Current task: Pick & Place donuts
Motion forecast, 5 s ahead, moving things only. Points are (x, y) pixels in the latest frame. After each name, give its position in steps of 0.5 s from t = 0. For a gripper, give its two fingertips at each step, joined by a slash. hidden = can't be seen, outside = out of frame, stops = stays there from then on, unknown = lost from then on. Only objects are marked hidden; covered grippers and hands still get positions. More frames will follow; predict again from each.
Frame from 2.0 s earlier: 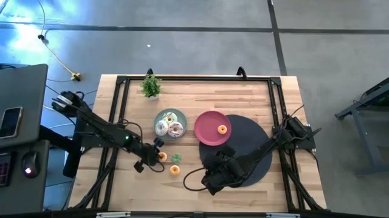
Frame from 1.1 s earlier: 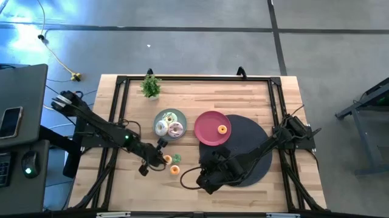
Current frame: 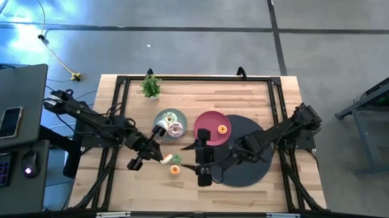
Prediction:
small green-iced donut: (167, 159) (180, 170) (183, 167) (186, 166) (204, 151) (215, 139) (217, 135) stops
robot's left gripper: (163, 162)/(163, 162) (176, 172)/(176, 172) (180, 169)/(180, 169) (184, 164)/(184, 165) (190, 154)/(184, 164) (176, 141)/(170, 151) (167, 140)/(161, 149) (166, 140)/(161, 149) (167, 140)/(161, 148) (167, 136)/(162, 146) (168, 125)/(166, 135)
robot's right gripper: (182, 164)/(182, 150) (183, 170)/(182, 156) (186, 172)/(185, 161) (187, 167)/(187, 166) (210, 149)/(211, 148) (213, 141)/(213, 141) (211, 136)/(212, 136) (215, 138)/(220, 137) (222, 136)/(226, 131) (225, 136)/(225, 130) (225, 133)/(224, 127)

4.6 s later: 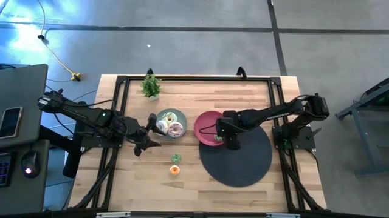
small yellow-iced donut: hidden hidden hidden hidden hidden (211, 116) (211, 117) (206, 124) (203, 128) stops
robot's left gripper: (166, 135)/(162, 144) (167, 122)/(166, 132) (167, 119)/(166, 129) (167, 119)/(166, 129) (166, 119)/(166, 129) (166, 119)/(166, 129) (173, 115)/(171, 126) (189, 111)/(185, 122) (195, 114)/(190, 124) (204, 121)/(196, 129) (203, 124)/(199, 128)
robot's right gripper: (225, 137)/(224, 130) (225, 134)/(223, 129) (223, 133)/(222, 128) (222, 131)/(221, 129) (222, 131)/(222, 128) (214, 121)/(214, 121) (211, 120)/(211, 120) (208, 127)/(208, 127) (204, 127)/(204, 127) stops

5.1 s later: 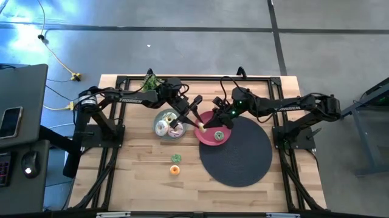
small yellow-iced donut: (202, 128) (200, 130) (204, 131) (210, 135) stops
robot's left gripper: (203, 124)/(199, 127) (202, 127)/(201, 127) (201, 131)/(201, 131) (210, 134)/(210, 134) (211, 133)/(210, 136) (210, 128)/(206, 134) (197, 126)/(190, 131) (178, 143)/(173, 148) (178, 150)/(174, 157) stops
robot's right gripper: (204, 127)/(204, 127) (204, 127)/(203, 126) (217, 119)/(220, 116) (223, 119)/(226, 115) (223, 119)/(227, 115) (225, 119)/(228, 116) (226, 120)/(229, 116) (222, 127)/(224, 123) (215, 133)/(217, 129) stops

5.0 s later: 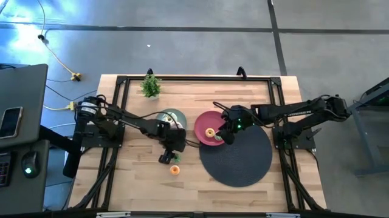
small green-iced donut: (176, 158) (176, 158) (178, 157) (193, 133) (212, 117) (221, 121) (224, 124) stops
robot's left gripper: (179, 151)/(176, 158) (178, 154)/(177, 156) (178, 156)/(177, 156) (195, 132)/(195, 132) (214, 116)/(214, 116) (220, 121)/(220, 121) (221, 119)/(218, 124) (201, 132)/(195, 136) (182, 145)/(179, 149) (174, 162)/(172, 166) (177, 163)/(175, 167)
robot's right gripper: (215, 134)/(218, 130) (216, 134)/(218, 129) (216, 133)/(218, 129) (225, 121)/(228, 117) (229, 119)/(233, 115) (240, 114)/(244, 110) (241, 113)/(245, 110) (241, 114)/(245, 110) (231, 121)/(234, 116) (216, 133)/(219, 129) (215, 134)/(218, 130)

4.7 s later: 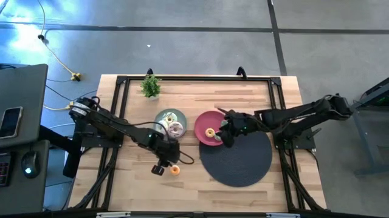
small pink-iced donut: (174, 170) (174, 170) (175, 169) (175, 169) (175, 169) (179, 166) (193, 155) (201, 145) (203, 145) (208, 144) (209, 141)
robot's left gripper: (174, 162)/(172, 165) (178, 167)/(176, 171) (175, 166)/(173, 169) (176, 163)/(174, 166) (178, 167)/(176, 170) (176, 166)/(176, 166) (201, 150)/(201, 150) (202, 144)/(202, 144) (206, 144)/(206, 144) (210, 140)/(210, 140) (212, 138)/(212, 138)
robot's right gripper: (215, 134)/(218, 130) (215, 134)/(218, 129) (215, 133)/(218, 129) (215, 133)/(218, 129) (215, 133)/(218, 129) (215, 133)/(219, 129) (211, 146)/(211, 140) (212, 148)/(212, 140) (211, 150)/(210, 141) (212, 151)/(210, 141) (211, 146)/(211, 139)

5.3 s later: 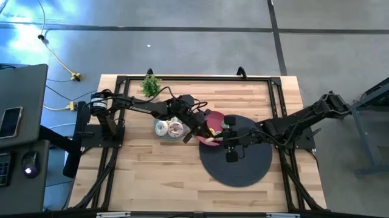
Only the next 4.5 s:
small pink-iced donut: (210, 140) (216, 132) (219, 125) (218, 122) stops
robot's left gripper: (214, 136)/(213, 137) (210, 122)/(206, 131) (197, 114)/(195, 125) (192, 113)/(190, 124) (187, 111)/(185, 123) (165, 103)/(164, 115) (165, 120)/(165, 129) (150, 114)/(151, 124) stops
robot's right gripper: (212, 143)/(211, 140) (220, 135)/(221, 134) (216, 126)/(217, 125) (217, 124)/(220, 121) (216, 113)/(221, 106) (216, 116)/(218, 110) (239, 131)/(237, 124) (250, 127)/(247, 120) (247, 119)/(248, 113) (246, 118)/(249, 111)

